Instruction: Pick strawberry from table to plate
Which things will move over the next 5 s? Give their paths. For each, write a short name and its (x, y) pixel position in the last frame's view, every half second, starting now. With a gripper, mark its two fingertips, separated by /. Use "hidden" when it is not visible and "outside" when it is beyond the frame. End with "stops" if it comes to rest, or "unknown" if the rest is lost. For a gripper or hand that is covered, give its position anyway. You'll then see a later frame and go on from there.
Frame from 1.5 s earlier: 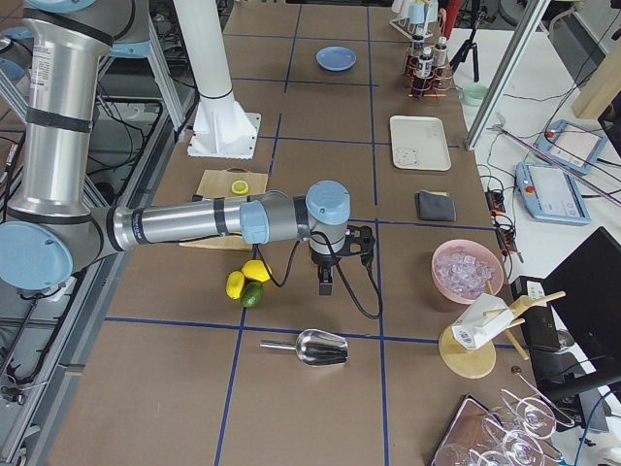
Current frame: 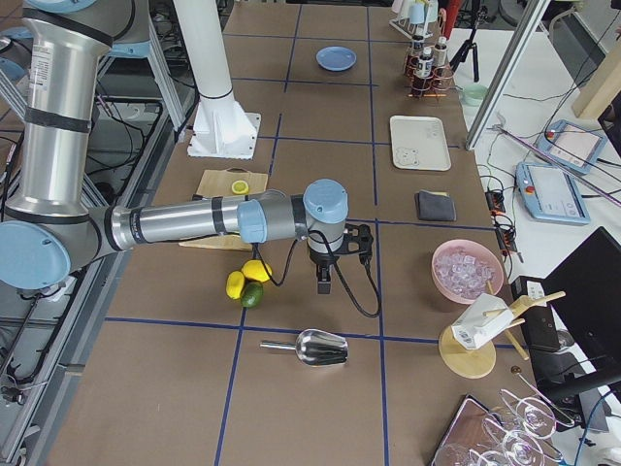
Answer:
blue plate: (336, 58) (336, 58) (336, 58) (336, 58) (336, 58) (336, 58) (335, 60) (335, 63) (335, 80) (335, 102) (335, 119)
robot's left gripper: outside/(343, 4) (349, 2)/(344, 7) (347, 19)/(340, 24) (342, 40)/(337, 45) (340, 47)/(336, 53) (339, 50)/(336, 55) (339, 53)/(336, 56) (339, 56)/(339, 56) (344, 58)/(344, 58) (341, 84)/(341, 84) (334, 111)/(334, 111)
robot's right gripper: (324, 257)/(324, 288) (324, 253)/(325, 284) (324, 246)/(326, 277) (324, 245)/(326, 276) stops

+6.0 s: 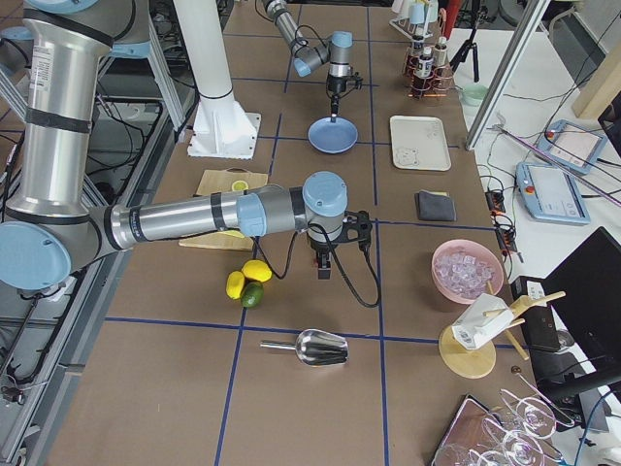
red strawberry: (317, 261) (317, 261) (317, 261) (317, 261) hidden hidden hidden (321, 250) (332, 213) (338, 161) (336, 138)
robot's left gripper: (332, 124)/(332, 124) (331, 126)/(331, 127) (332, 123)/(332, 126) (335, 119)/(334, 122) (335, 118)/(335, 121) (335, 118)/(335, 121) (335, 117)/(334, 121) (335, 114)/(334, 116) (336, 99)/(335, 101) (345, 75)/(345, 77) (348, 61)/(347, 64)
robot's right gripper: (322, 240)/(323, 272) (322, 240)/(323, 272) (321, 238)/(322, 268) (326, 239)/(325, 266) (325, 246)/(323, 271) (319, 250)/(317, 274) (318, 257)/(317, 272) (319, 248)/(319, 256) (333, 209)/(331, 217) (342, 154)/(339, 161) (338, 128)/(335, 134)

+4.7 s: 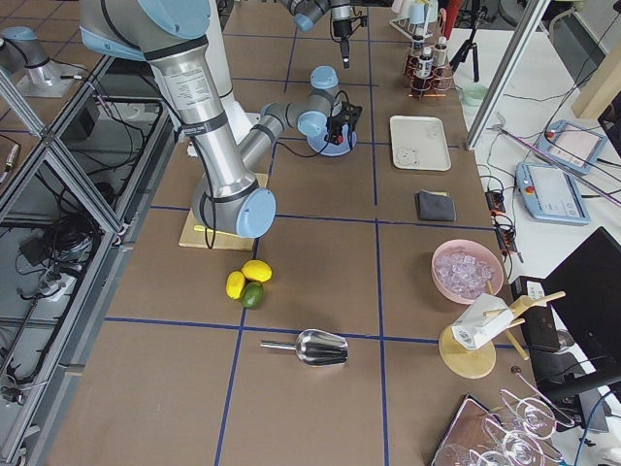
robot's left gripper: (346, 69)/(346, 71) (349, 60)/(348, 63) (349, 59)/(348, 63) (349, 59)/(348, 63) (349, 59)/(348, 63) (349, 59)/(348, 62) (349, 59)/(348, 62) (348, 56)/(346, 60) (354, 36)/(348, 42) outside/(356, 9) outside
robot's right gripper: (339, 140)/(337, 147) (336, 129)/(333, 135) (333, 135)/(330, 141) (332, 138)/(329, 143) (332, 137)/(329, 142) (332, 138)/(329, 143) (335, 131)/(326, 145) (330, 126)/(321, 142) (327, 156)/(321, 175) (329, 196)/(328, 220) (321, 244)/(323, 275)

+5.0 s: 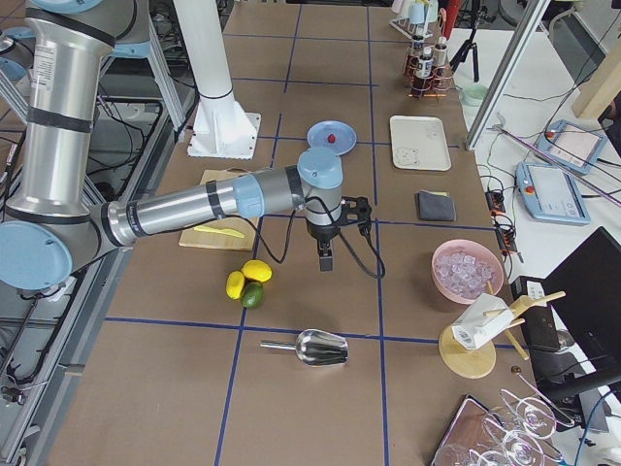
robot's right gripper: (323, 241)/(325, 272) (313, 255)/(315, 287) (317, 261)/(319, 293) (320, 257)/(324, 288) (326, 255)/(331, 286) (337, 256)/(343, 286) (337, 255)/(343, 286) (338, 255)/(344, 286) (337, 259)/(342, 289) (338, 260)/(344, 291) (335, 263)/(337, 294)

